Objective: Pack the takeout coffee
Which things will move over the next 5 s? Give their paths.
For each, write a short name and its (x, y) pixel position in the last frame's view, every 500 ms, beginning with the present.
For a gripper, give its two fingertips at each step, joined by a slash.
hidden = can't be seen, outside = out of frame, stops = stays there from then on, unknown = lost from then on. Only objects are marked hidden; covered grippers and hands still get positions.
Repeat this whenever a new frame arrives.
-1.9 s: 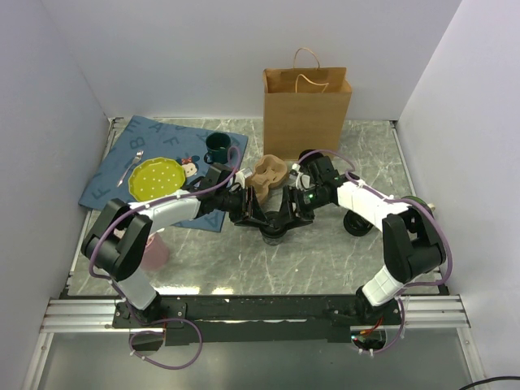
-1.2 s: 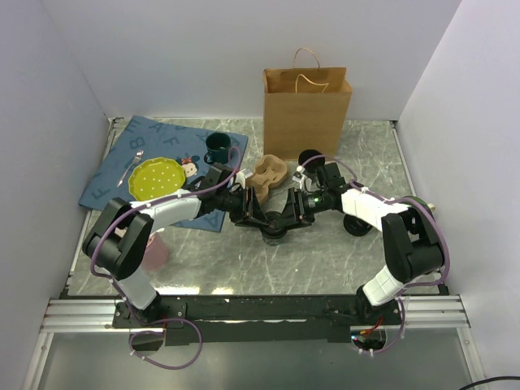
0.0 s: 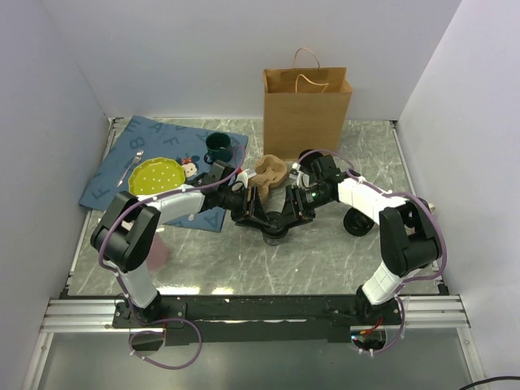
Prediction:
robot's right gripper: (277, 225)/(285, 227) (277, 222)/(288, 225) (284, 220)/(292, 222) (285, 223)/(290, 225) (286, 224)/(291, 225) (287, 223)/(292, 225) (289, 227)/(294, 229) (287, 228)/(290, 230) (288, 229)/(290, 231) (293, 214)/(299, 217) (289, 215)/(293, 218)

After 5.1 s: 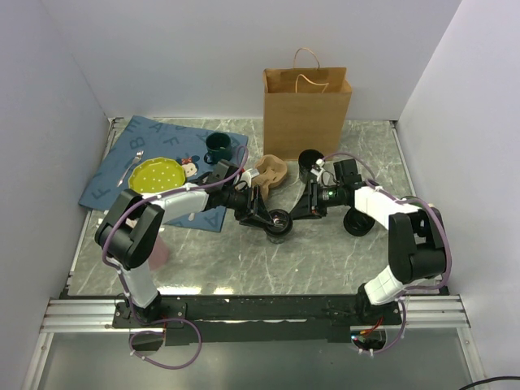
robot's left gripper: (264, 227)/(272, 224) (264, 228)/(272, 224) (264, 227)/(272, 224) (266, 226)/(274, 223) (267, 225)/(275, 223) (266, 224)/(275, 222) (261, 219)/(277, 215) (254, 204)/(275, 199) (207, 210)/(233, 204) (199, 206)/(225, 200) (198, 206)/(224, 199)
robot's right gripper: (288, 215)/(292, 217) (289, 216)/(290, 217) (289, 217)/(292, 219) (289, 208)/(294, 210) (286, 212)/(289, 213) (287, 211)/(290, 213) (290, 203)/(298, 206) (288, 196)/(307, 200) (268, 203)/(295, 202) (268, 215)/(292, 211) (271, 217)/(294, 212)

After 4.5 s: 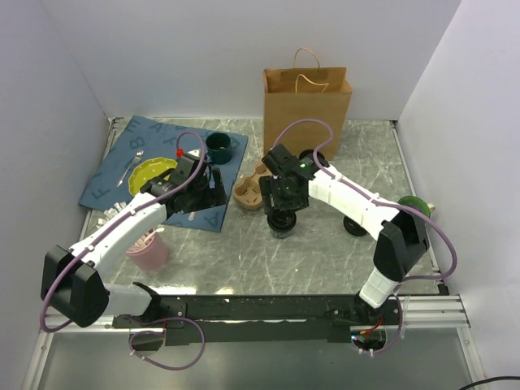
black lidded coffee cup: (281, 222) (280, 222) (280, 222) (284, 220) (318, 208) (345, 196) (352, 190) (360, 185) stops
robot's left gripper: (199, 206)/(226, 200) (198, 206)/(224, 199) (197, 206)/(223, 199) (197, 207)/(223, 199) (197, 205)/(223, 198) (196, 205)/(223, 197) (196, 206)/(222, 199) (195, 203)/(222, 196) (196, 199)/(223, 192) (199, 184)/(226, 175) (196, 186)/(223, 176)
robot's right gripper: (268, 214)/(292, 210) (271, 217)/(294, 212) (268, 215)/(295, 211) (271, 220)/(293, 215) (315, 201)/(338, 203) (342, 178)/(364, 184) (351, 177)/(372, 184) (352, 173)/(376, 182) (354, 150)/(379, 161) (347, 94)/(368, 103) (341, 79)/(362, 87)

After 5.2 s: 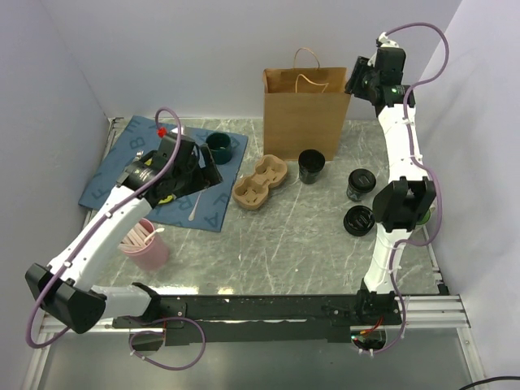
brown paper bag: (305, 113) (310, 103) (314, 93) (316, 93) (304, 144) (292, 194) (283, 237) (290, 239) stops
robot's left gripper: (194, 188)/(221, 178) (190, 187)/(217, 176) (190, 186)/(217, 175) (182, 179)/(210, 166) (174, 173)/(204, 161) (156, 182)/(187, 169) (163, 192)/(192, 182) (184, 170)/(213, 165) (221, 150)/(240, 142) (237, 159)/(249, 147) (237, 181)/(254, 180)
robot's right gripper: (346, 85)/(358, 88) (343, 87)/(350, 88) (343, 78)/(343, 78) (350, 46)/(350, 46) (358, 78)/(358, 78) (325, 207)/(325, 207) (341, 211)/(342, 211) (341, 216)/(355, 218) (349, 199)/(365, 201) (351, 186)/(369, 189) (355, 185)/(375, 189)

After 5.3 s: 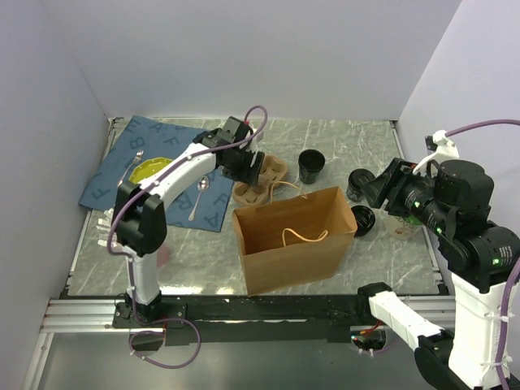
robot's left gripper: (239, 180)/(257, 185) (254, 168)/(270, 174) (260, 175)/(273, 180) (258, 172)/(271, 177) (258, 175)/(271, 180) (257, 176)/(268, 181) (259, 176)/(266, 180) (256, 172)/(264, 175) (254, 170)/(263, 173) (250, 166)/(262, 169) (252, 169)/(267, 174)
robot's right gripper: (360, 182)/(380, 187) (353, 168)/(374, 172) (353, 164)/(375, 168) (350, 163)/(371, 167) (348, 163)/(369, 167) (346, 157)/(367, 160) (343, 156)/(365, 159) (344, 162)/(365, 165) (343, 166)/(364, 169) (344, 168)/(365, 172) (346, 170)/(366, 174)

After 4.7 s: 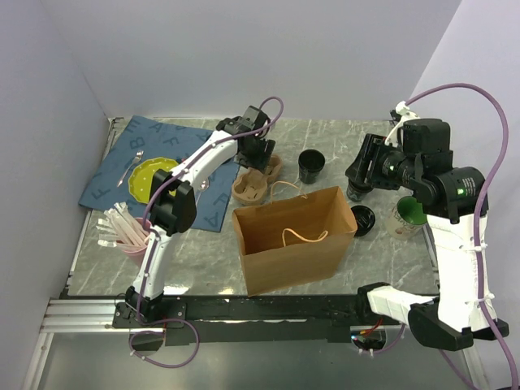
brown pulp cup carrier: (257, 177) (257, 177) (257, 177) (257, 177) (256, 165) (255, 150) (255, 135) (260, 146) (269, 169) (278, 193) (279, 200)
robot's left gripper: (249, 168)/(265, 173) (252, 171)/(267, 175) (253, 171)/(266, 175) (254, 173)/(264, 176) (254, 168)/(262, 170) (253, 157)/(261, 160) (250, 136)/(259, 138) (250, 124)/(260, 126) (248, 159)/(255, 164) (276, 190)/(283, 196) (278, 194)/(284, 200)
robot's right gripper: (346, 170)/(367, 174) (346, 170)/(366, 174) (343, 170)/(364, 173) (342, 169)/(363, 172) (340, 169)/(361, 172) (340, 172)/(361, 175) (339, 172)/(360, 175) (326, 178)/(344, 172) (316, 209)/(326, 193) (315, 237)/(320, 209) (306, 242)/(307, 213)

